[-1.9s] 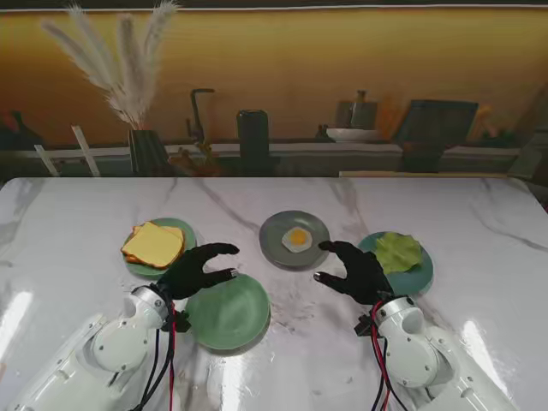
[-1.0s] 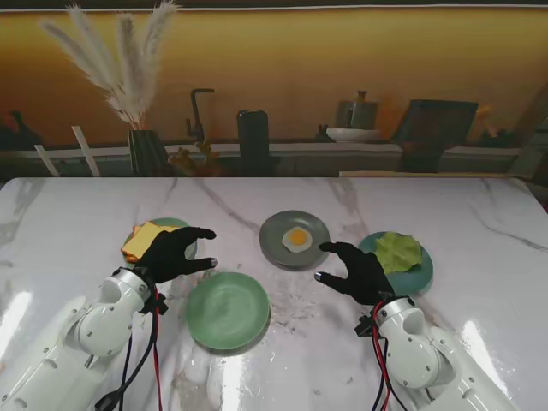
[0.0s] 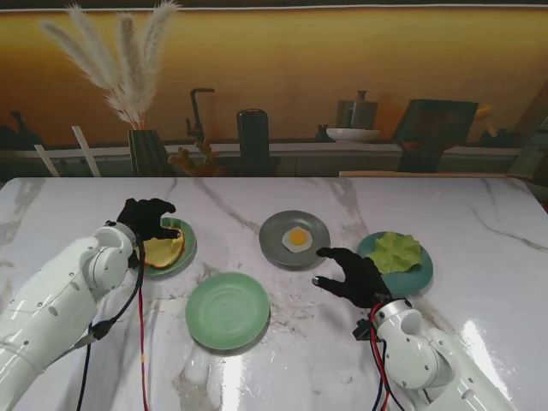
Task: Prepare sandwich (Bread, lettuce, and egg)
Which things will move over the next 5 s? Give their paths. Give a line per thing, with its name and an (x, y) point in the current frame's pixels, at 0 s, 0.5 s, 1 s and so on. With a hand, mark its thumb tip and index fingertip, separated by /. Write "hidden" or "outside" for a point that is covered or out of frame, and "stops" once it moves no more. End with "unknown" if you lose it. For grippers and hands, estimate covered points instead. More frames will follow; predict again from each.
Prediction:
bread slice with brown crust: (152, 245) (152, 245) (149, 244) (148, 244) (147, 244) (147, 244) (147, 246) (144, 246) (144, 241) (164, 253) (199, 283)
left hand: (179, 234)/(175, 210) (172, 242)/(168, 214) (169, 244)/(162, 218) (167, 245)/(160, 220) (167, 246)/(161, 220) (168, 246)/(161, 222) (165, 246)/(158, 224) (156, 241)/(155, 223) (153, 233)/(153, 216) (176, 243)/(176, 226) (212, 274)/(214, 257)
right hand: (313, 281)/(317, 253) (314, 282)/(317, 254) (314, 283)/(317, 255) (314, 284)/(317, 256) (314, 284)/(318, 258) (314, 285)/(317, 259) (313, 287)/(316, 261) (313, 287)/(315, 262) (313, 286)/(316, 263) (318, 283)/(321, 260) (324, 281)/(328, 258)

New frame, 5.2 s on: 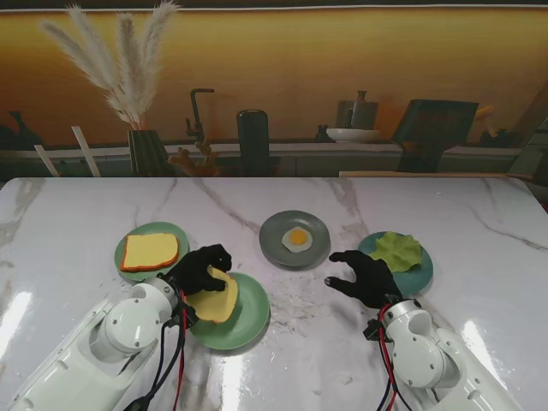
bread slice with brown crust: (211, 295) (228, 301) (228, 306) (231, 309) stops
left hand: (224, 286)/(228, 269) (241, 293)/(246, 276) (242, 298)/(251, 280) (242, 296)/(252, 274) (234, 278)/(238, 248) (217, 262)/(216, 231) (214, 264)/(212, 234) stops
right hand: (326, 281)/(330, 258) (328, 280)/(332, 256) (329, 280)/(333, 256) (330, 279)/(334, 255) (337, 274)/(342, 249) (362, 265)/(369, 236) (391, 263)/(401, 231) (393, 262)/(406, 230) (396, 260)/(407, 231) (400, 258)/(403, 233) (394, 255)/(392, 232)

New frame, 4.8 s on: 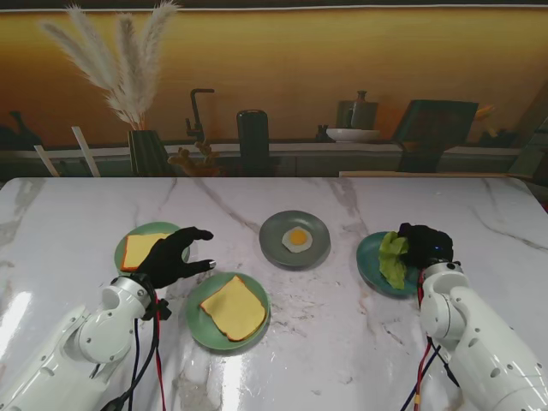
lettuce leaf: (395, 259) (369, 252) (309, 279) (265, 292) (247, 303) (234, 308) (229, 311) (227, 307) stops
left hand: (214, 265)/(212, 236) (205, 258)/(202, 230) (193, 253)/(191, 225) (186, 251)/(181, 223) (183, 251)/(179, 224) (182, 252)/(178, 224) (183, 252)/(179, 224) (184, 252)/(180, 224) (185, 253)/(182, 225) stops
right hand: (402, 257)/(400, 235) (378, 251)/(376, 228) (319, 274)/(308, 252) (272, 284)/(259, 264) (255, 294)/(237, 277) (242, 303)/(225, 286) (240, 306)/(218, 287) (241, 309)/(215, 283) (257, 291)/(236, 264) (277, 268)/(264, 241) (291, 250)/(285, 223)

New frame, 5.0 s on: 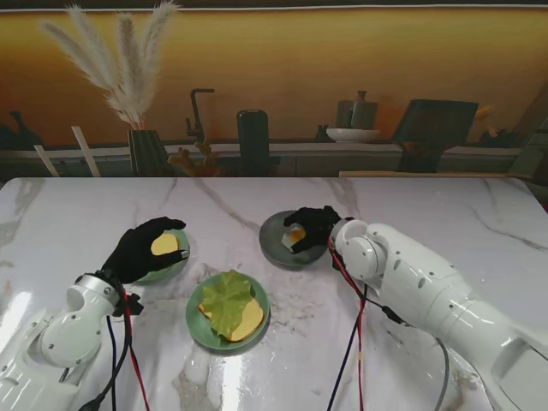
fried egg: (296, 237) (296, 235) (296, 236) (295, 240) (295, 243) (294, 238) (284, 231) (267, 261) (248, 286) (242, 287) (241, 298)
gray plate: (295, 239) (293, 234) (293, 233) (291, 235) (289, 239) (282, 245) stops
right hand: (291, 250)/(285, 223) (295, 250)/(288, 223) (296, 249)/(290, 225) (295, 249)/(291, 230) (294, 252)/(292, 234) (297, 243)/(288, 231) (287, 238)/(277, 224) (268, 270)/(258, 256) (250, 294)/(239, 280) (243, 295)/(232, 281) (242, 306)/(230, 294)

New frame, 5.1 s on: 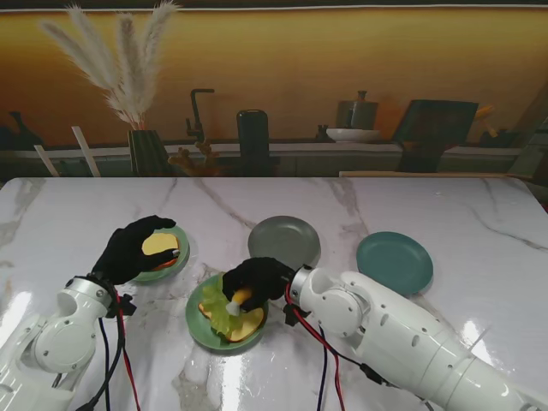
fried egg: (241, 301) (233, 305) (234, 309) stops
left hand: (178, 252)/(175, 223) (179, 253)/(176, 223) (180, 254)/(177, 224) (180, 260)/(179, 228) (170, 261)/(169, 228) (161, 258)/(160, 228) (162, 264)/(160, 231) (163, 268)/(160, 232) (163, 266)/(159, 231) (163, 264)/(157, 232) (163, 264)/(154, 233)
right hand: (242, 308)/(230, 296) (237, 312)/(220, 296) (243, 309)/(223, 285) (285, 284)/(273, 250) (318, 282)/(312, 247) (335, 281)/(332, 247) (337, 283)/(334, 248) (337, 285)/(335, 251) (336, 288)/(334, 255) (335, 291)/(333, 258) (335, 292)/(333, 259)

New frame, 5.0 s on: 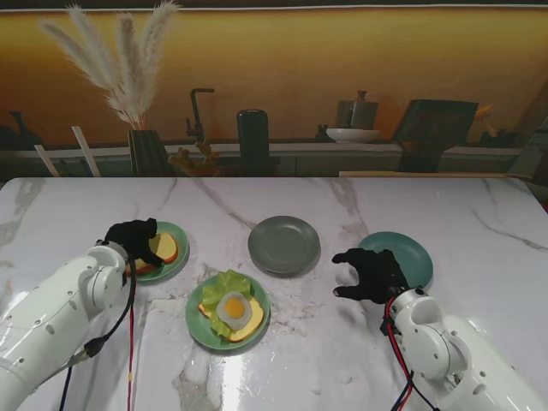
bread slice with orange crust: (149, 253) (148, 254) (147, 257) (147, 258) (137, 259) (139, 259) (140, 248) (166, 250) (199, 264) (223, 285) (226, 303)
left hand: (163, 264)/(154, 233) (163, 264)/(155, 234) (163, 264)/(152, 236) (162, 265)/(152, 238) (149, 263)/(149, 243) (142, 255)/(146, 236) (144, 243)/(146, 224) (164, 241)/(162, 222) (195, 254)/(192, 232) (218, 272)/(215, 251) (221, 291)/(223, 269)

